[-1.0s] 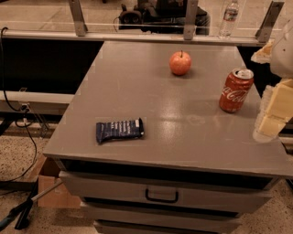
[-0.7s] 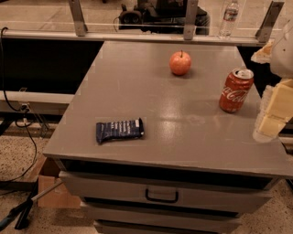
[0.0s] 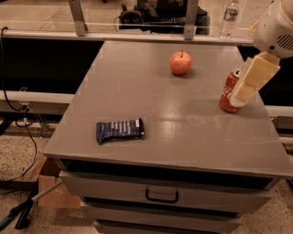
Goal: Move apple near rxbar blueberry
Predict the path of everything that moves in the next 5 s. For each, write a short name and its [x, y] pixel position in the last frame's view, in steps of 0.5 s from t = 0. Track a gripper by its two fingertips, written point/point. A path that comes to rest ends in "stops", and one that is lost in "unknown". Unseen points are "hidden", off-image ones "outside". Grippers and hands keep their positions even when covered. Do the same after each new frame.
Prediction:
robot gripper with yellow fingers: [235, 103]/[248, 32] [219, 86]/[239, 26] [213, 75]/[231, 26] [207, 72]/[226, 29] [201, 70]/[221, 33] [194, 72]/[214, 38] [186, 80]/[206, 47] [177, 81]/[193, 50] [171, 80]/[181, 53] [171, 75]/[177, 56] [178, 72]/[182, 53]

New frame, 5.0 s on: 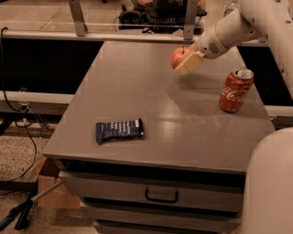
red apple: [182, 59] [182, 66] [180, 68] [176, 75] [167, 91] [158, 103] [156, 106] [155, 108] [155, 110] stops
robot gripper with yellow fingers: [178, 72]/[182, 53] [179, 80]/[182, 60] [178, 83]/[181, 62] [174, 90]/[177, 68] [165, 107]/[167, 83] [156, 118]/[158, 93] [154, 122]/[156, 97] [154, 124]/[156, 98] [153, 128]/[155, 98] [171, 108]/[178, 62] [188, 88]/[202, 26]

